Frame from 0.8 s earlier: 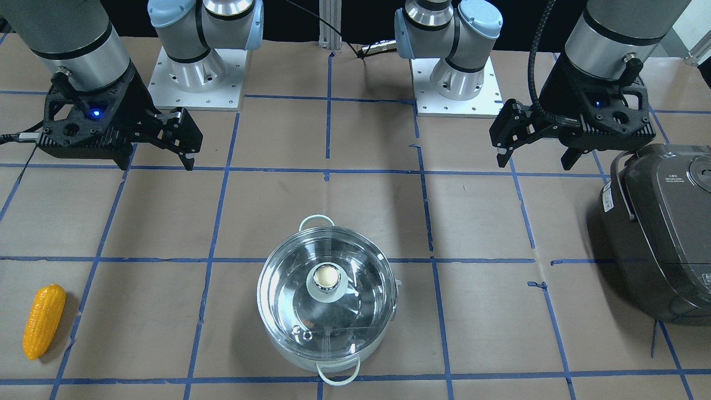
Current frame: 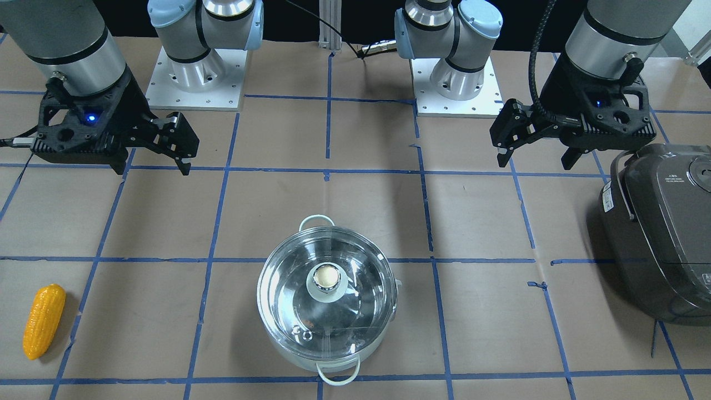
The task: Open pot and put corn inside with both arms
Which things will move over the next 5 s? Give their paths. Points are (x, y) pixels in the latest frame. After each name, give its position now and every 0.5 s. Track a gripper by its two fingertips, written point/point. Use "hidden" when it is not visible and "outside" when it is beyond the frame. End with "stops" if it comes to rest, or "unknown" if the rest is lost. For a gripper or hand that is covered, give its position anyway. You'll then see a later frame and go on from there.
yellow corn cob: (44, 321) (44, 321) (44, 321) (44, 321) (44, 321) (45, 321) (45, 322) (42, 322) (31, 314) (40, 269) (48, 224)
robot's left gripper: (560, 167)/(502, 165) (560, 168)/(502, 165) (559, 168)/(501, 166) (559, 168)/(501, 165) (555, 181)/(498, 179) (481, 245)/(428, 246) (382, 240)/(329, 241) (348, 251)/(295, 254) (341, 264)/(289, 266) (344, 268)/(294, 268) (342, 273)/(302, 273)
robot's right gripper: (186, 172)/(127, 171) (146, 186)/(84, 182) (58, 227)/outside (42, 299)/outside (59, 326)/(9, 328) (62, 316)/(17, 318) (71, 310)/(31, 312) (61, 312)/(42, 313) (46, 306)/(25, 307) (27, 246)/(2, 247) (54, 196)/(26, 198)

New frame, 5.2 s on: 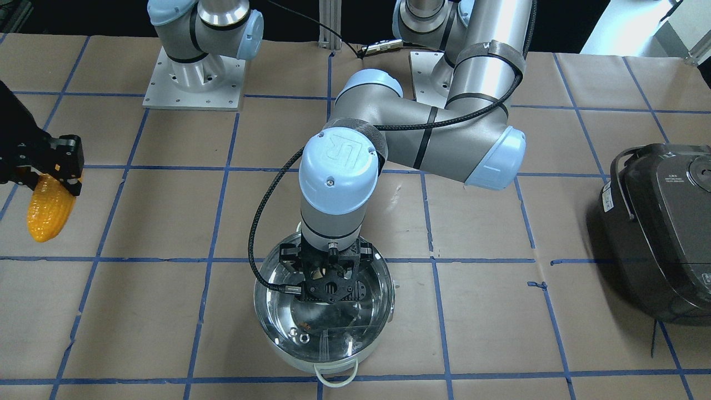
yellow corn cob: (52, 204) (114, 225) (204, 257) (300, 292) (329, 310) (330, 309) (329, 305) stops
glass pot lid with knob: (323, 296) (345, 282) (433, 272) (548, 266) (578, 275) (538, 306) (522, 314) (510, 320) (504, 323) stops
robot's left gripper: (337, 275)/(310, 275) (354, 269)/(327, 270) (419, 234)/(389, 235) (585, 243)/(556, 242) (594, 260)/(570, 260) (550, 291)/(528, 291) (535, 300)/(515, 299) (524, 306)/(502, 305) (540, 306)/(499, 305) (551, 233)/(504, 233) (504, 169)/(451, 166)
robot's right gripper: (81, 192)/(53, 194) (140, 203)/(113, 204) (227, 242)/(200, 244) (317, 277)/(294, 279) (336, 295)/(316, 297) (337, 297)/(317, 299) (344, 294)/(306, 298) (339, 267)/(288, 272) (274, 206)/(218, 207) (213, 168)/(155, 167) (201, 162)/(141, 160)

